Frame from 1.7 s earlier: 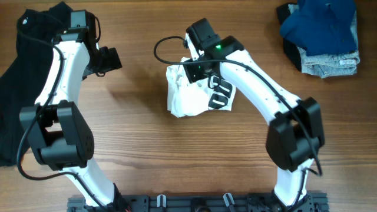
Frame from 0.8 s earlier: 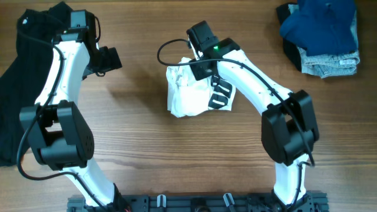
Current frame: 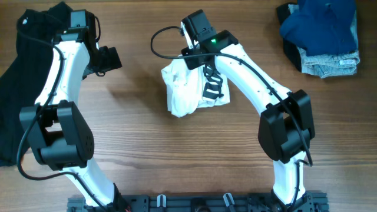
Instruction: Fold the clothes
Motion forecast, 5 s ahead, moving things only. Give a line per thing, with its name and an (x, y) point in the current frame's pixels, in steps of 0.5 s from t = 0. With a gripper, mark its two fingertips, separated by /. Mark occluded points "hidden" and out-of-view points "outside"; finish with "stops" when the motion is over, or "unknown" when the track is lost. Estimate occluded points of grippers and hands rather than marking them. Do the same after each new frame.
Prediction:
white T-shirt with black lettering: (194, 85) (195, 86) (195, 86) (206, 80) (229, 71) (229, 71) (230, 71) (244, 57) (275, 22) (316, 9) (350, 4)
robot's left gripper: (87, 74)/(115, 66) (99, 75)/(125, 66) (104, 76)/(129, 66) (104, 76)/(129, 66) (104, 75)/(129, 65) (89, 77)/(113, 64) stops
robot's right gripper: (192, 56)/(192, 56) (193, 65)/(216, 59) (207, 83)/(207, 83) (219, 79)/(219, 79) (212, 52)/(235, 44) (197, 80)/(221, 70) (202, 84)/(219, 77) (214, 76)/(216, 76) (262, 12)/(264, 12) outside (361, 2)/(364, 2)

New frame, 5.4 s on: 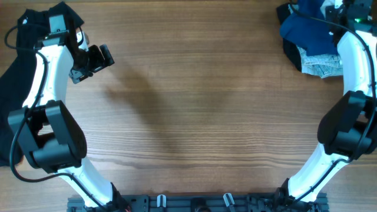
white T-shirt with black lettering: (344, 8) (322, 20) (318, 22) stops
robot's right gripper: (344, 6)/(346, 6) (291, 18)/(321, 15) outside (314, 20)/(340, 25) (327, 4)/(358, 9) (301, 3)/outside (283, 38)/(308, 49) (269, 66)/(303, 56) (258, 108)/(289, 102) (259, 112)/(290, 106) (259, 112)/(290, 106)

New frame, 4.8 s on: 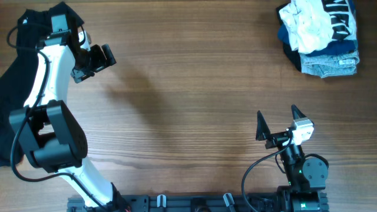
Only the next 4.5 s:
robot's left gripper: (91, 74)/(115, 62) (94, 82)/(117, 69) (87, 48)/(117, 40) (87, 96)/(117, 91) (89, 110)/(119, 106) (87, 111)/(117, 107) (89, 114)/(119, 110) stops

